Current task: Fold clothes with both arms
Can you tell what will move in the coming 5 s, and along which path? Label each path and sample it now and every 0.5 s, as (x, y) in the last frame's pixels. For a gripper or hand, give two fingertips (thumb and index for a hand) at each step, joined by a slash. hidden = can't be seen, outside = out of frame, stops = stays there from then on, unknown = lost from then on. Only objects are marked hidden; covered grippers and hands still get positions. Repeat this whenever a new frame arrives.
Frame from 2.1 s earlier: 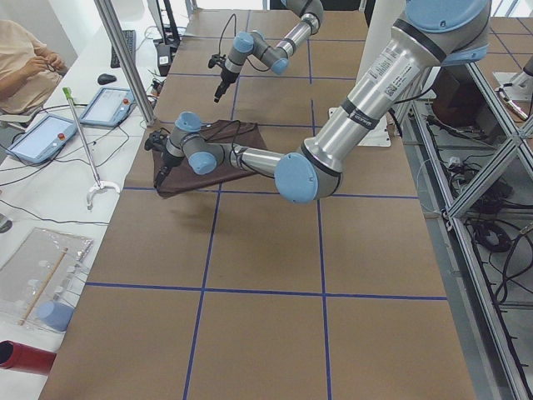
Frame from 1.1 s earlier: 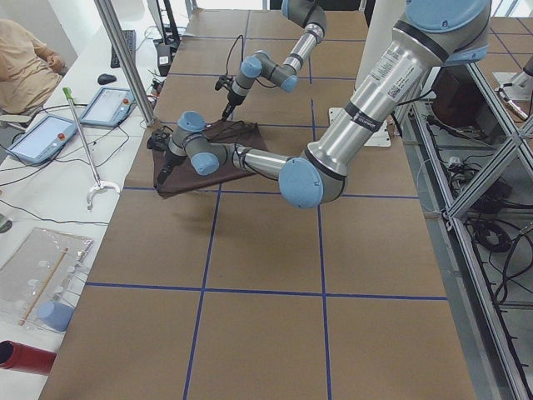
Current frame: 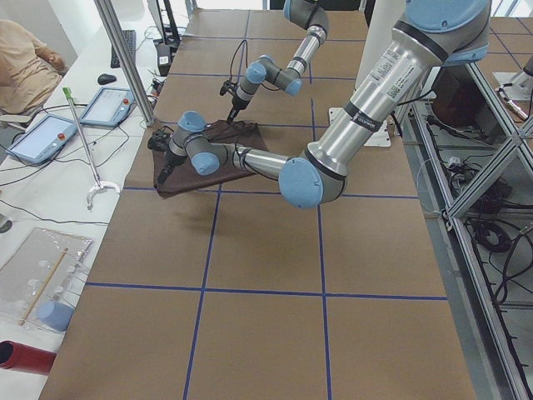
dark brown T-shirt: (209, 157) (221, 147) (233, 138) (243, 130) (248, 126) (254, 122) stops
human hand on the left: outside outside outside (52, 57)/(57, 63) (53, 59)/(59, 65) (53, 61)/(61, 67) (56, 65)/(64, 71) (37, 50)/(46, 52) (16, 37)/(18, 35) (7, 36)/(2, 32) (5, 36)/(1, 30)
human hand on the right: (52, 62)/(58, 71) (53, 61)/(58, 70) (53, 60)/(58, 70) (54, 60)/(59, 69) (56, 60)/(61, 69) (57, 60)/(63, 69) (55, 58)/(61, 66) (55, 50)/(62, 56) (55, 49)/(64, 54) (54, 54)/(63, 60) (55, 56)/(62, 63)
robot's right gripper: (227, 125)/(230, 120) (229, 123)/(229, 123) (240, 114)/(240, 113) (271, 100)/(271, 100) (280, 97)/(280, 96) (286, 97)/(285, 89) (300, 104)/(296, 94) (303, 106)/(300, 100) (302, 108)/(300, 103) stops

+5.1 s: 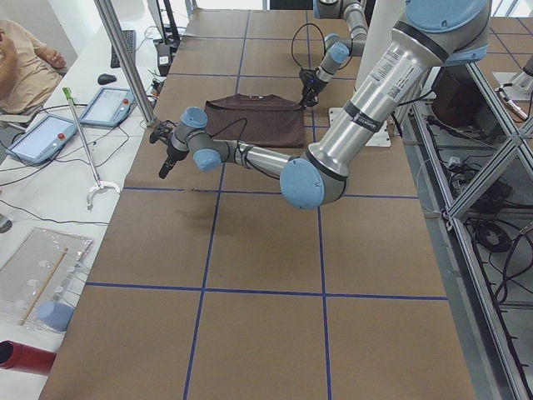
human hand on the left: (4, 36)/(1, 30) (10, 38)/(9, 33) (16, 41)/(18, 36) (38, 50)/(44, 53) (31, 47)/(31, 47) (22, 43)/(17, 41) (22, 43)/(16, 40) (21, 43)/(14, 39) (20, 43)/(14, 39) (22, 45)/(16, 41) (23, 46)/(19, 43)
robot's left gripper: (162, 177)/(172, 163) (162, 177)/(173, 163) (162, 177)/(173, 163) (162, 176)/(173, 162) (162, 177)/(173, 163) (164, 174)/(174, 159) (200, 159)/(207, 142) (260, 145)/(260, 126) (288, 141)/(285, 131) (298, 145)/(294, 135) (302, 145)/(299, 136)
robot's right gripper: (302, 110)/(300, 106) (301, 110)/(299, 106) (297, 106)/(297, 106) (296, 100)/(296, 100) (302, 100)/(302, 100) (304, 100)/(303, 94) (298, 90)/(298, 84) (289, 80)/(291, 77) (280, 76)/(285, 75) stops

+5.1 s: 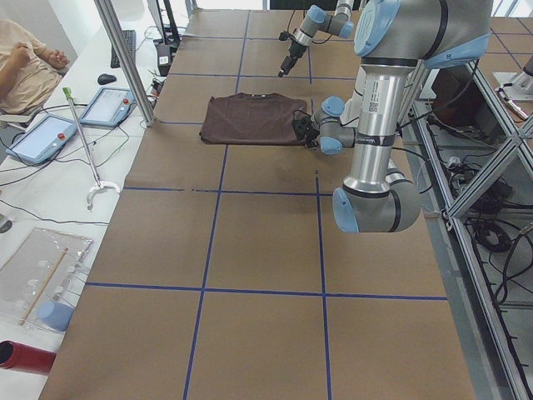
human hand on the left: (23, 47)/(19, 43) (12, 45)/(18, 44) (12, 45)/(19, 44) (14, 44)/(21, 44) (13, 43)/(19, 43) (15, 44)/(15, 41) (16, 46)/(10, 39) (23, 50)/(20, 46) (30, 54)/(32, 54) (37, 59)/(44, 62) (38, 59)/(45, 64)
human hand on the right: (57, 54)/(65, 59) (57, 53)/(65, 58) (57, 54)/(65, 60) (57, 56)/(65, 62) (57, 59)/(64, 68) (56, 60)/(63, 70) (55, 60)/(62, 71) (52, 60)/(58, 70) (50, 61)/(53, 70) (47, 61)/(49, 69) (47, 61)/(48, 69)
robot's left gripper: (303, 145)/(300, 135) (303, 144)/(300, 136) (304, 144)/(301, 136) (306, 144)/(304, 136) (308, 141)/(306, 137) (307, 139)/(307, 138) (307, 137)/(307, 137) stops
robot's right gripper: (279, 78)/(284, 76) (279, 78)/(284, 76) (279, 78)/(284, 76) (279, 78)/(284, 76) (279, 78)/(284, 76) (278, 82)/(284, 80) (282, 96)/(288, 92) (292, 101)/(297, 96) (291, 102)/(295, 97) stops

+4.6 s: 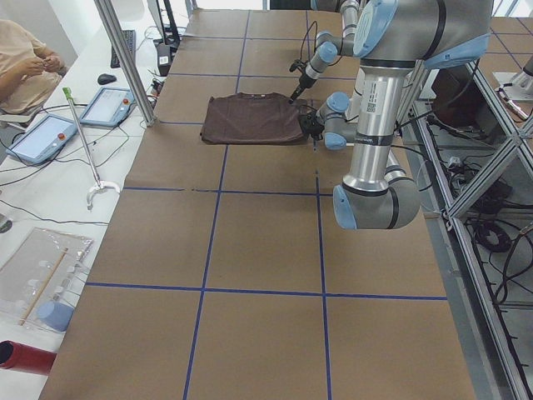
dark brown T-shirt: (255, 120) (255, 120) (255, 120) (255, 120) (261, 119) (268, 118) (275, 117) (271, 121) (267, 126) (263, 127) (262, 127)
robot's left gripper: (308, 134)/(308, 134) (308, 134)/(308, 134) (308, 134)/(308, 134) (308, 134)/(308, 134) (307, 133)/(307, 133) (309, 119)/(309, 119) (321, 93)/(321, 92) (300, 99)/(300, 99) (267, 113)/(266, 113) (247, 130)/(247, 130) (240, 143)/(240, 142)
robot's right gripper: (289, 104)/(294, 99) (290, 104)/(294, 99) (290, 105)/(294, 100) (291, 104)/(293, 101) (291, 103)/(292, 102) (291, 97)/(291, 96) (300, 79)/(300, 79) (292, 85)/(293, 85) (269, 93)/(269, 92) (250, 107)/(250, 106) (247, 108)/(247, 108)

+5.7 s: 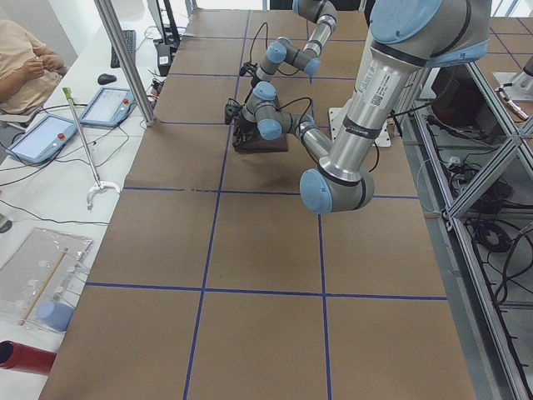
human hand on the left: (37, 60)/(43, 65) (37, 60)/(43, 65) (37, 60)/(43, 65) (37, 60)/(43, 65) (37, 60)/(43, 65) (37, 60)/(43, 65) (35, 57)/(40, 62) (22, 44)/(23, 44) (8, 31)/(6, 27) (4, 27)/(1, 22) (8, 28)/(2, 22)
robot's right gripper: (245, 108)/(249, 103) (253, 113)/(257, 103) (261, 117)/(260, 104) (261, 117)/(259, 102) (246, 111)/(245, 96) (224, 100)/(225, 84) (217, 97)/(219, 83) (225, 107)/(228, 97) (232, 112)/(234, 107) stops

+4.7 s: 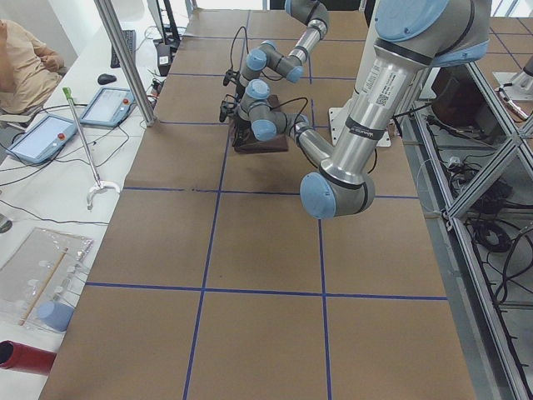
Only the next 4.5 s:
human hand on the left: (4, 27)/(1, 22) (11, 29)/(3, 22) (21, 38)/(17, 35) (32, 49)/(33, 49) (41, 57)/(47, 62) stops
robot's left gripper: (234, 146)/(236, 129) (234, 146)/(236, 129) (234, 146)/(236, 129) (237, 145)/(238, 129) (243, 143)/(241, 128) (240, 138)/(239, 131) (241, 136)/(238, 127) (240, 138)/(236, 130) stops
robot's right gripper: (235, 112)/(236, 110) (232, 107)/(232, 107) (230, 104)/(230, 103) (220, 101)/(225, 90) (218, 94)/(223, 83) stops

